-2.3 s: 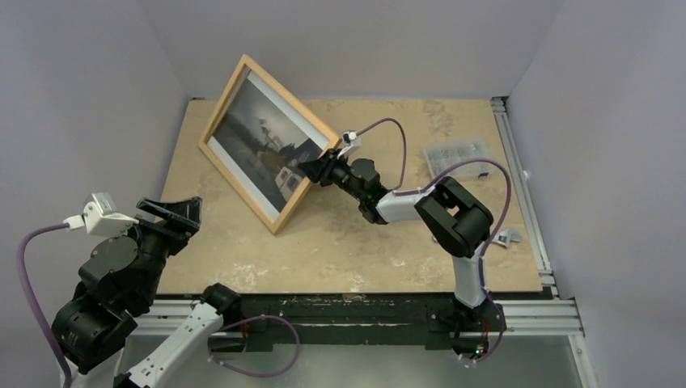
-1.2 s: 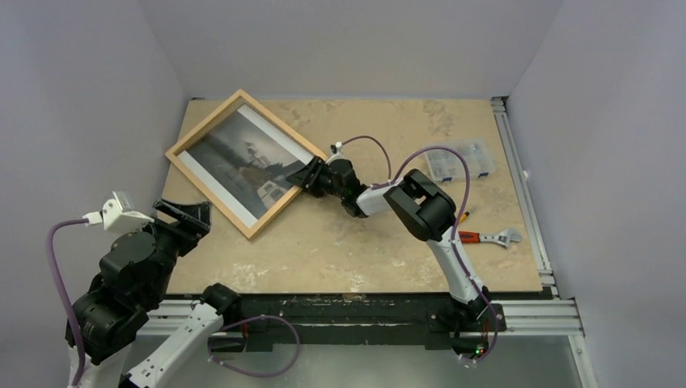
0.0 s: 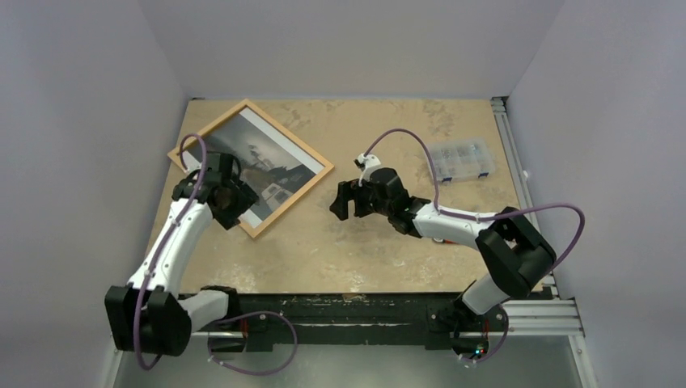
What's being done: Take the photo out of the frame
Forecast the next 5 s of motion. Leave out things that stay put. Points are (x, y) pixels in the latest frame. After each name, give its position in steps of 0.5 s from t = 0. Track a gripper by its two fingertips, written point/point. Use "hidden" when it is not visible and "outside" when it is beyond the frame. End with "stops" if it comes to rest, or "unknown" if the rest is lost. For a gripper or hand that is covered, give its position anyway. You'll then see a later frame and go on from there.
wooden picture frame: (251, 165) (251, 165) (251, 165) (251, 165) (251, 163) (250, 161) (250, 159) (250, 159) (251, 158) (252, 158) (256, 152)
robot's left gripper: (240, 219)/(257, 203) (234, 223)/(244, 205) (237, 226)/(243, 214) (238, 224)/(242, 217) (238, 223)/(241, 217) (230, 213)/(234, 207) (229, 208)/(234, 203) (228, 209)/(234, 204) (230, 210)/(235, 204) (230, 208)/(235, 203) (217, 183)/(230, 170)
robot's right gripper: (331, 208)/(353, 199) (338, 205)/(361, 194) (340, 206)/(363, 195) (341, 205)/(364, 195) (341, 205)/(365, 194) (344, 206)/(368, 195) (352, 200)/(378, 190) (306, 228)/(323, 198) (279, 221)/(276, 195) (262, 206)/(258, 194) (261, 193)/(261, 189)

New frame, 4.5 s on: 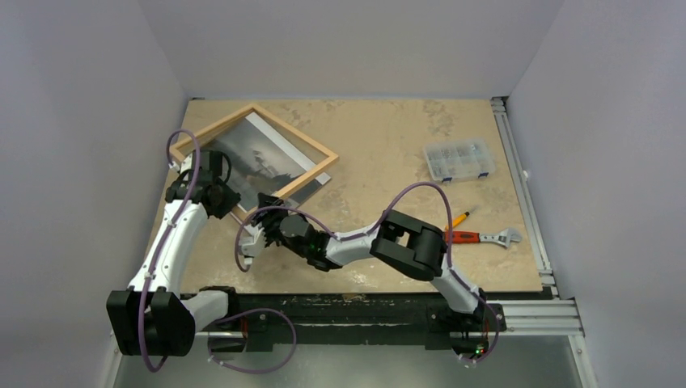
wooden picture frame: (252, 158) (256, 152) (276, 142) (309, 146) (344, 153) (373, 163) (384, 167) stops
clear plastic parts box: (459, 161) (459, 161) (459, 161) (459, 161) (459, 161) (461, 161) (465, 161) (468, 160) stops
robot's left gripper: (230, 208)/(235, 203) (217, 184)/(231, 171) (218, 168)/(235, 155) (231, 170)/(248, 160) (231, 169)/(248, 160) (233, 168)/(249, 159) (233, 169)/(249, 160) (234, 169)/(251, 160) (235, 170)/(251, 160) (236, 170)/(253, 161) (242, 171)/(257, 162)
robot's right gripper: (262, 207)/(258, 194) (261, 194)/(260, 189) (293, 177)/(294, 172) (348, 193)/(351, 188) (349, 198)/(352, 192) (371, 222)/(374, 216) (373, 217)/(375, 211) (370, 220)/(373, 210) (364, 221)/(372, 204) (359, 232)/(374, 205) (341, 225)/(367, 205)

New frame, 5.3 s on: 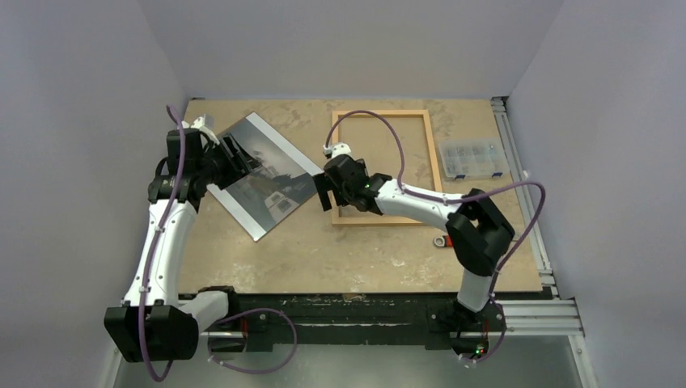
robot's left gripper: (244, 173)/(259, 163) (253, 178)/(268, 168) (260, 181)/(273, 171) (275, 169)/(284, 155) (276, 172)/(282, 159) (270, 183)/(278, 171) (270, 185)/(277, 173) (269, 185)/(277, 174) (268, 182)/(277, 170) stops
robot's right gripper: (326, 199)/(355, 188) (330, 201)/(358, 191) (335, 200)/(363, 190) (318, 183)/(346, 173) (309, 165)/(328, 163) (308, 165)/(325, 160) (307, 174)/(321, 169) (307, 174)/(320, 170) (306, 176)/(320, 171) (303, 177)/(316, 173) (306, 179)/(324, 173)

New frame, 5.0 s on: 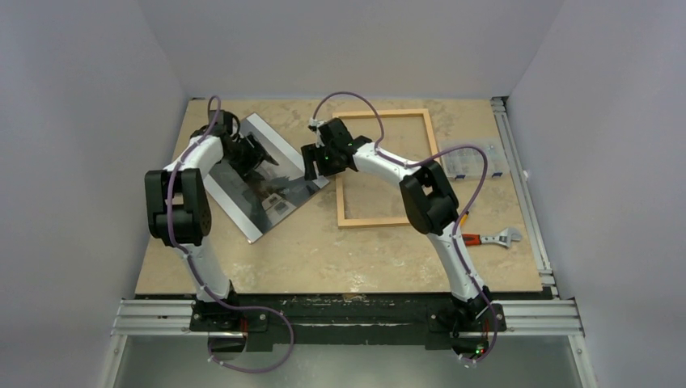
robot's left gripper: (265, 177)/(277, 164) (266, 182)/(276, 174) (262, 182)/(277, 171) (276, 189)/(289, 178) (275, 194)/(288, 182) (275, 194)/(288, 183) (275, 195)/(288, 182) (272, 192)/(288, 178) (228, 219)/(244, 197) (234, 233)/(247, 210) (236, 226)/(247, 203)

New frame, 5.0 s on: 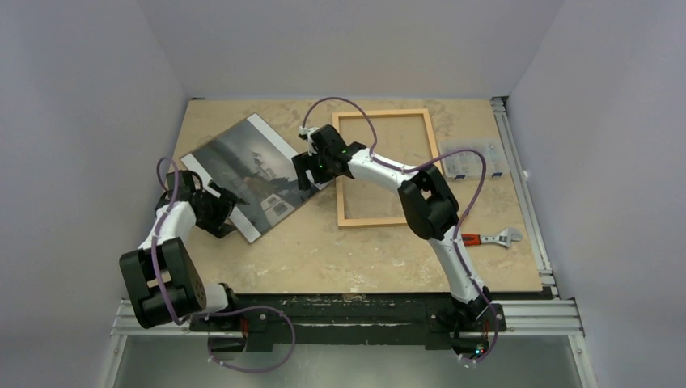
robot's left gripper: (236, 226)/(247, 203) (240, 223)/(250, 201) (241, 222)/(251, 199) (246, 219)/(255, 196) (244, 218)/(255, 195) (241, 222)/(254, 195) (243, 230)/(256, 202) (244, 230)/(257, 203) (247, 228)/(259, 201) (246, 223)/(258, 197) (231, 211)/(244, 185)
robot's right gripper: (300, 188)/(321, 179) (299, 188)/(320, 178) (299, 186)/(321, 176) (300, 176)/(323, 166) (295, 190)/(317, 178) (269, 203)/(288, 191) (273, 203)/(291, 193) (275, 204)/(292, 195) (273, 203)/(290, 193) (275, 211)/(294, 206) (254, 232)/(269, 234)

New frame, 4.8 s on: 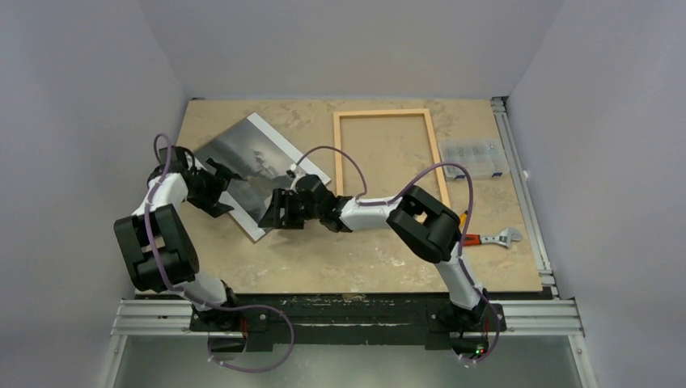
robot's left gripper: (233, 207)/(245, 180) (231, 217)/(244, 190) (232, 219)/(245, 192) (228, 218)/(242, 192) (232, 228)/(247, 202) (240, 230)/(253, 203) (245, 232)/(257, 205) (244, 234)/(253, 207) stops
robot's right gripper: (260, 225)/(275, 226) (250, 239)/(265, 240) (245, 236)/(260, 237) (245, 239)/(259, 235) (244, 239)/(258, 234) (243, 238)/(258, 233) (243, 236)/(257, 231) (247, 236)/(261, 231) (249, 238)/(263, 233) (250, 233)/(266, 227) (269, 220)/(285, 211)

